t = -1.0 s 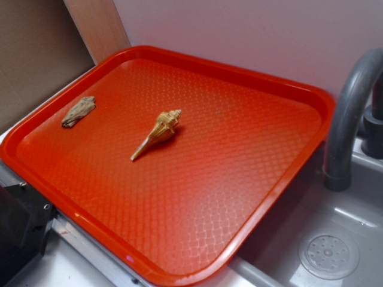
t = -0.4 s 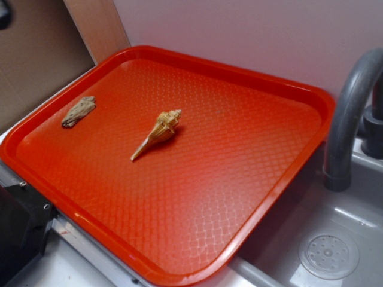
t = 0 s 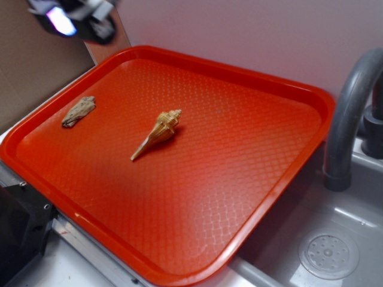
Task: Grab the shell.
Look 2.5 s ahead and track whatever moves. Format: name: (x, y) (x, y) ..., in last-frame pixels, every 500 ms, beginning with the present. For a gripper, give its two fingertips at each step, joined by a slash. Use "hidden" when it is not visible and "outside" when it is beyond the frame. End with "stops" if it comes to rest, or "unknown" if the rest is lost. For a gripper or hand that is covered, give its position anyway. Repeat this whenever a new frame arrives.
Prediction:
tan spiral seashell: (160, 130) (160, 130) (160, 130) (161, 130) (159, 128) (141, 68)
robot's right gripper: (80, 25)/(110, 29) (160, 86)/(192, 105) (165, 110)/(193, 134) (163, 116)/(185, 136) (162, 114)/(181, 133) (135, 43)/(163, 56)

